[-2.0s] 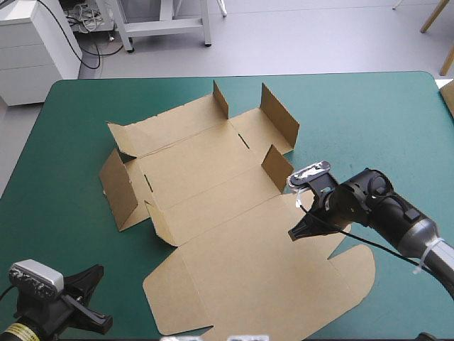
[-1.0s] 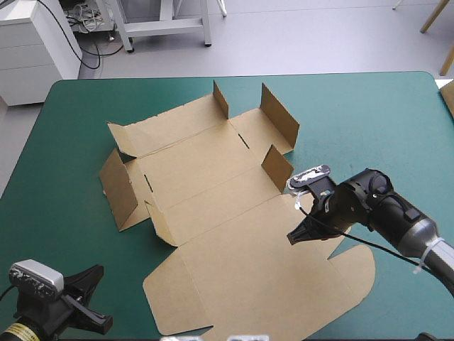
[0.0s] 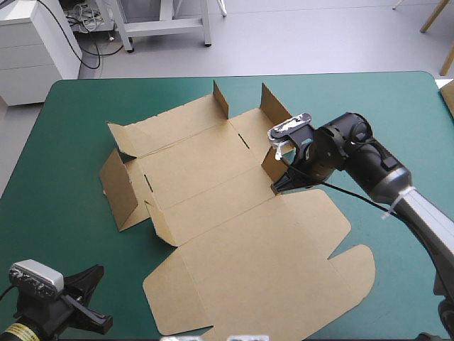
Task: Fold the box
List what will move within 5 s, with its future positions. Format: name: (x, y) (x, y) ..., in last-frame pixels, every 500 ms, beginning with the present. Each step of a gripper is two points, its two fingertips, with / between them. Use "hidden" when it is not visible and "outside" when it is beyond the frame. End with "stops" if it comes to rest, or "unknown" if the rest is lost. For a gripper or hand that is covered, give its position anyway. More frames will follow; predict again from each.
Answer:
brown cardboard box: (238, 219) (238, 219) (238, 219) (238, 219) (238, 219) (238, 219) (238, 219) (238, 221) (226, 225) (236, 225) (232, 233)
right gripper: (281, 188)/(291, 180) (277, 166)/(290, 159) (275, 163)/(289, 158) (274, 161)/(288, 157) (270, 162)/(283, 157) (272, 177)/(280, 171) (275, 174)/(278, 171) (270, 176)/(273, 173) (250, 174)/(253, 170) (248, 166)/(248, 162) (245, 174)/(246, 170)

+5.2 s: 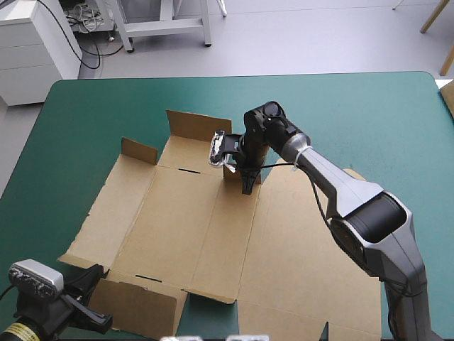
brown cardboard box: (230, 236) (238, 232) (240, 226) stops
left gripper: (97, 265)/(102, 267) (97, 265)/(102, 267) (97, 265)/(102, 267) (97, 265)/(102, 267) (98, 265)/(103, 267) (96, 264)/(106, 269) (93, 264)/(111, 272) (90, 263)/(117, 275) (109, 239)/(128, 249) (129, 212)/(141, 220) (124, 204)/(128, 210)
right gripper: (244, 178)/(245, 173) (247, 175)/(248, 171) (245, 174)/(246, 167) (241, 164)/(245, 151) (279, 158)/(286, 145) (313, 184)/(321, 174) (340, 227)/(347, 220) (368, 269)/(373, 265) (370, 274)/(375, 270) stops

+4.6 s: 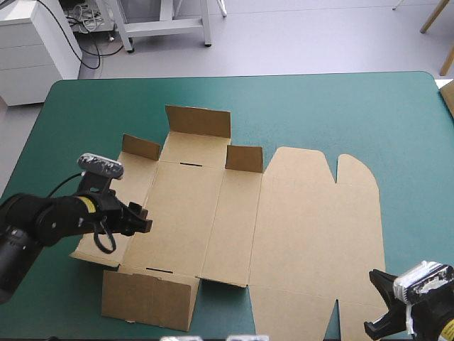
brown cardboard box: (240, 226) (240, 226) (240, 226) (240, 226) (240, 226) (248, 226) (242, 226) (236, 223) (245, 225) (251, 234) (251, 240)
left gripper: (135, 205)/(144, 212) (120, 203)/(121, 210) (105, 202)/(99, 208) (106, 205)/(98, 210) (119, 210)/(112, 214) (131, 217)/(126, 220) (133, 208)/(129, 208) (145, 172)/(142, 169) (188, 152)/(187, 147) (217, 157)/(216, 152) (217, 167)/(217, 162)

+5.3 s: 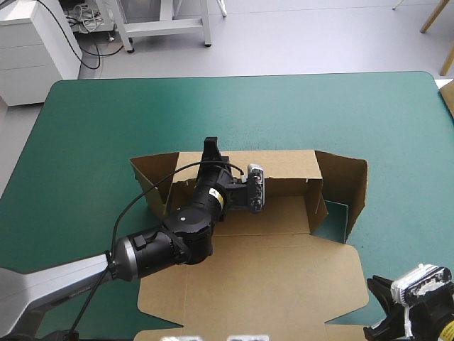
right gripper: (368, 281)/(375, 276) (357, 289)/(382, 275) (361, 280)/(387, 266) (370, 227)/(388, 221) (347, 156)/(355, 155) (319, 124)/(325, 120) (320, 134)/(326, 133) (319, 155)/(324, 153) (320, 179)/(324, 175) (316, 195)/(320, 191) (306, 195)/(310, 192)

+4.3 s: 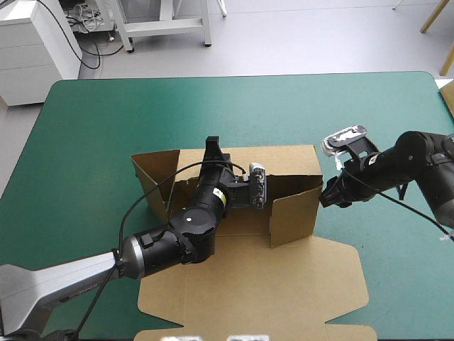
brown cardboard box: (245, 245) (245, 244) (245, 244) (245, 243) (245, 243) (245, 243) (244, 242) (241, 242) (238, 237) (245, 235) (259, 235)
left gripper: (218, 170)/(217, 166) (217, 171)/(217, 166) (217, 171)/(216, 166) (216, 171)/(216, 166) (216, 171)/(216, 166) (216, 171)/(215, 166) (214, 170)/(213, 166) (212, 172)/(211, 165) (226, 196)/(225, 176) (225, 187)/(218, 157) (185, 154)/(173, 136)
right gripper: (321, 195)/(324, 191) (311, 195)/(315, 192) (301, 196)/(305, 193) (294, 196)/(298, 193) (294, 194)/(298, 191) (294, 192)/(298, 190) (297, 189)/(301, 186) (302, 186)/(307, 183) (299, 178)/(303, 175) (304, 175)/(309, 173) (317, 169)/(322, 167)

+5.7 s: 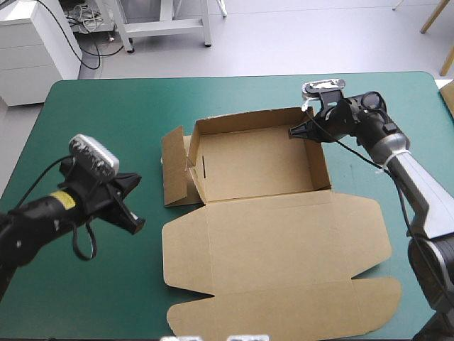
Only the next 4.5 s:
brown cardboard box: (275, 227) (275, 229) (276, 229) (276, 229) (276, 229) (277, 229) (279, 228) (287, 214) (291, 209) (293, 209)
left gripper: (139, 178)/(135, 175) (107, 233)/(102, 231) (96, 249)/(91, 248) (96, 254)/(90, 253) (96, 254)/(90, 253) (96, 254)/(90, 253) (96, 254)/(90, 253) (105, 257)/(82, 251) (120, 251)/(89, 243) (139, 209)/(120, 205)
right gripper: (311, 140)/(316, 139) (310, 146)/(316, 144) (306, 150)/(316, 147) (309, 134)/(324, 130) (310, 146)/(329, 141) (312, 165)/(329, 161) (316, 164)/(323, 161) (341, 139)/(346, 137) (358, 134)/(363, 132) (364, 135)/(369, 133)

